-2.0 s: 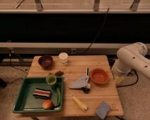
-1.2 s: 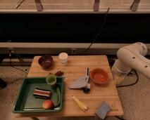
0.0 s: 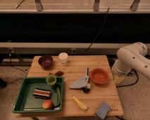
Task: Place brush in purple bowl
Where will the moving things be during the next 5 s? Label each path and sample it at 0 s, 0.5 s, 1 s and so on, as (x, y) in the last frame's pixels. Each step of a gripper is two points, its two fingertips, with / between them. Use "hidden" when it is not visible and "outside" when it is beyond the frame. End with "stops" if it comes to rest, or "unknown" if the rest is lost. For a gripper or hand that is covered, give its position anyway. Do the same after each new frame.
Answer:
orange bowl: (99, 76) (99, 76) (99, 76) (99, 76) (99, 76) (99, 76) (99, 76) (103, 77) stops
robot's right gripper: (115, 85)/(112, 71) (111, 82)/(107, 69) (101, 74)/(97, 61) (91, 71)/(86, 60) (84, 73)/(79, 62) (83, 74)/(78, 65) (86, 76)/(80, 67) (90, 76)/(83, 68) (90, 77)/(83, 69) (90, 77)/(82, 70) (90, 77)/(81, 70)

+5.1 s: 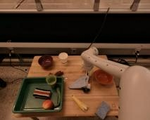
white dish brush: (87, 81) (87, 81) (86, 81) (82, 79) (82, 75) (85, 73) stops
folded blue-grey cloth: (79, 84) (79, 84) (79, 83) (74, 79) (72, 77) (73, 74) stops
robot's right gripper: (90, 77)/(81, 71) (90, 77)/(82, 71) (88, 75)/(85, 73) (87, 73)/(86, 73) (89, 66)/(88, 66) (90, 58)/(89, 57) (91, 61)/(84, 55) (88, 71)/(78, 61) (87, 77)/(78, 68) (89, 78)/(81, 70) (89, 74)/(86, 70)

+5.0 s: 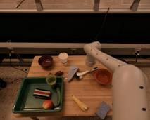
white dish brush: (85, 73) (85, 73) (85, 73) (85, 73) (85, 73) (85, 73) (85, 73) (85, 71) (84, 65) (81, 61) (77, 59)
robot's right gripper: (89, 74)/(86, 70) (88, 71)/(87, 70) (90, 73)/(85, 67) (92, 75)/(84, 66) (91, 77)/(83, 67) (90, 77)/(83, 70) (87, 74)/(86, 72) (87, 71)/(86, 71) (87, 65)/(86, 64) (80, 61)/(79, 60) (79, 61)/(79, 60)

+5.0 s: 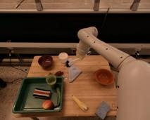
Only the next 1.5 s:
white dish brush: (77, 59) (74, 54) (67, 48) (58, 46)
robot's right gripper: (79, 61)/(79, 60) (78, 58)/(77, 57) (70, 50)/(69, 49) (61, 47)/(61, 47)

